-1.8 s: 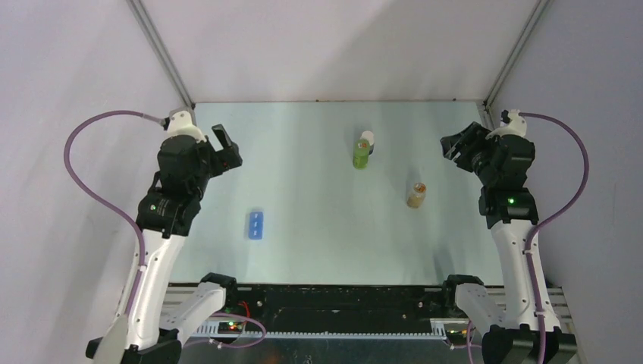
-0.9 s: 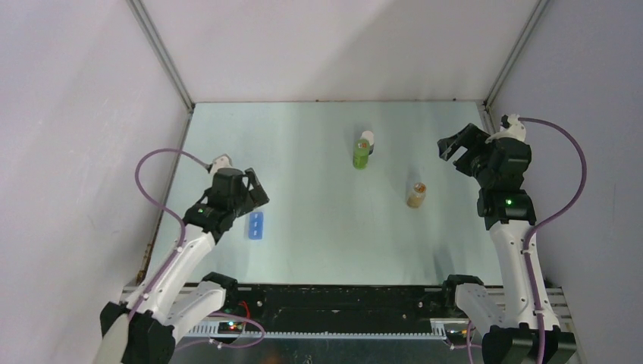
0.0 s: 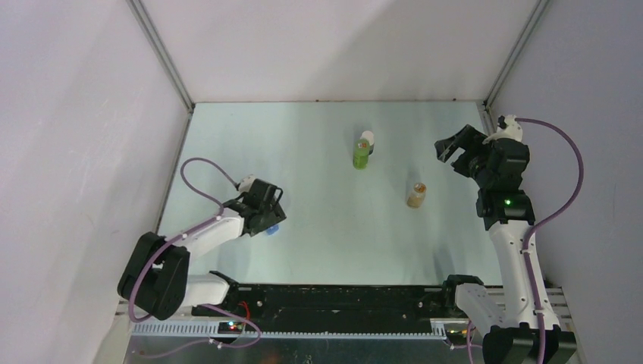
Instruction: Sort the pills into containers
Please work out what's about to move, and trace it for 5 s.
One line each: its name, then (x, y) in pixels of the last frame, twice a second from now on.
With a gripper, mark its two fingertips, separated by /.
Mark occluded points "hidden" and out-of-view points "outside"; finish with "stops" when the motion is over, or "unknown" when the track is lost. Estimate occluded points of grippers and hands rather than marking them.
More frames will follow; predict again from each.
blue pill organizer: (267, 220) (273, 214) (273, 214) hidden hidden (300, 206) (298, 198) (295, 193) (291, 190) stops
robot's left gripper: (262, 227)/(281, 217) (259, 209)/(283, 194) (218, 192)/(241, 171) (207, 198)/(230, 176) (205, 200)/(228, 178) (221, 200)/(243, 180) (272, 196)/(291, 183) (286, 193)/(297, 184) (283, 191)/(293, 181) (288, 188)/(290, 185) (288, 187)/(291, 184)
robot's right gripper: (438, 143)/(460, 155) (373, 169)/(396, 166) (298, 219)/(319, 209) (274, 232)/(295, 219) (272, 226)/(286, 217) (297, 223)/(307, 217) (298, 204)/(306, 198) (293, 200)/(301, 194) stops

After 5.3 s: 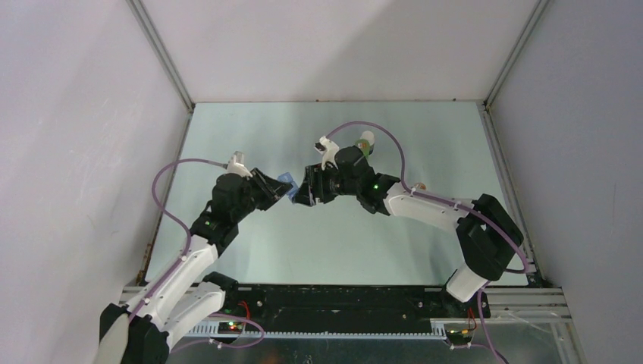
blue pill organizer: (289, 187) (288, 189) (288, 188) (288, 188) (298, 193) (306, 202) (308, 207) stops
clear bottle of tan pills: (416, 196) (416, 196) hidden hidden hidden hidden hidden (416, 196) (416, 196) (414, 195) (399, 191)
robot's left gripper: (287, 187)/(290, 185) (285, 188)/(288, 186) (285, 188)/(288, 185) (285, 188)/(288, 185) (267, 195)/(287, 182) (264, 197)/(285, 184) (259, 197)/(283, 187) (255, 196)/(279, 187) (258, 195)/(283, 186) (256, 187)/(282, 179) (279, 164)/(303, 164)
robot's right gripper: (294, 198)/(307, 193) (310, 187)/(314, 186) (304, 187)/(316, 185) (302, 190)/(302, 190) (309, 192)/(309, 192) (319, 208)/(319, 208) (328, 198)/(343, 197) (401, 162)/(426, 172) (414, 182)/(437, 191) (416, 189)/(426, 193) (402, 182)/(413, 185)

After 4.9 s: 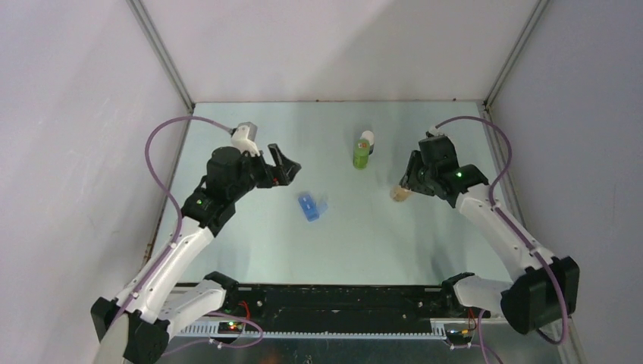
clear bottle of tan pills: (403, 190) (368, 200) (363, 194) (356, 193) (349, 187) (343, 179) (343, 178) (344, 179) (345, 181) (347, 184) (348, 188)
robot's left gripper: (274, 167)/(299, 166) (346, 163)/(355, 186) (365, 191)/(366, 213) (361, 187)/(361, 211) (359, 185)/(361, 200) (351, 169)/(359, 180) (351, 168)/(359, 178) (350, 171)/(358, 181) (350, 171)/(358, 181) (355, 179)/(361, 191) (353, 186)/(358, 199)
robot's right gripper: (404, 183)/(415, 186) (375, 191)/(384, 191) (366, 189)/(373, 187) (362, 189)/(368, 186) (355, 184)/(373, 174) (346, 161)/(360, 161) (345, 155)/(359, 157) (350, 152)/(360, 154) (348, 156)/(357, 157) (355, 168)/(360, 164) (346, 181)/(359, 164)

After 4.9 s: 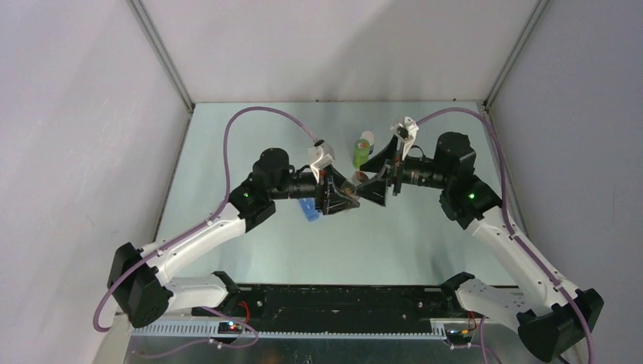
robot's left gripper: (356, 189)/(359, 202) (347, 173)/(355, 184) (347, 174)/(355, 185) (353, 184)/(358, 196) (356, 190)/(359, 204) (354, 182)/(359, 194) (358, 189)/(362, 202) (356, 187)/(360, 200) (354, 178)/(360, 189) (354, 179)/(361, 190) (357, 184)/(362, 197)
robot's right gripper: (351, 189)/(359, 168) (341, 164)/(354, 162) (343, 162)/(353, 161) (345, 175)/(353, 169) (344, 179)/(361, 165) (346, 166)/(356, 166) (349, 177)/(357, 171) (350, 173)/(365, 159) (348, 160)/(361, 161) (350, 163)/(359, 161) (350, 177)/(365, 164)

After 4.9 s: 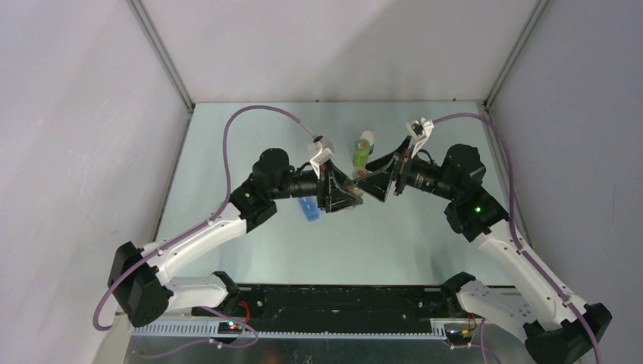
robot's right gripper: (353, 180)/(365, 166) (348, 166)/(356, 165) (351, 172)/(358, 167) (351, 190)/(357, 173) (340, 171)/(355, 165) (345, 168)/(354, 165) (352, 190)/(358, 175) (361, 167)/(380, 161) (353, 165)/(366, 165) (355, 174)/(362, 169) (350, 177)/(366, 165)

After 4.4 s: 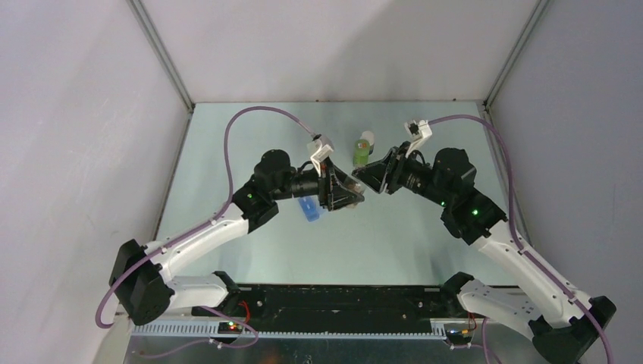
clear bottle of tan pills: (352, 187) (351, 186) (350, 186) (350, 185) (350, 187) (349, 190) (336, 190) (332, 191) (330, 194) (323, 198) (311, 206)
robot's left gripper: (358, 184)/(363, 195) (358, 188)/(362, 200) (357, 185)/(362, 196) (355, 180)/(361, 191) (356, 182)/(362, 194) (351, 191)/(356, 204) (331, 189)/(340, 200) (329, 190)/(338, 201) (326, 193)/(336, 203) (317, 200)/(328, 209) (307, 205)/(319, 213)
robot's right gripper: (355, 171)/(362, 168) (352, 179)/(367, 165) (348, 165)/(363, 163) (353, 163)/(359, 163) (356, 166)/(363, 163) (370, 155)/(377, 153) (392, 172)/(402, 173) (394, 198)/(404, 198) (391, 200)/(401, 201) (383, 207)/(395, 207) (376, 208)/(398, 208)

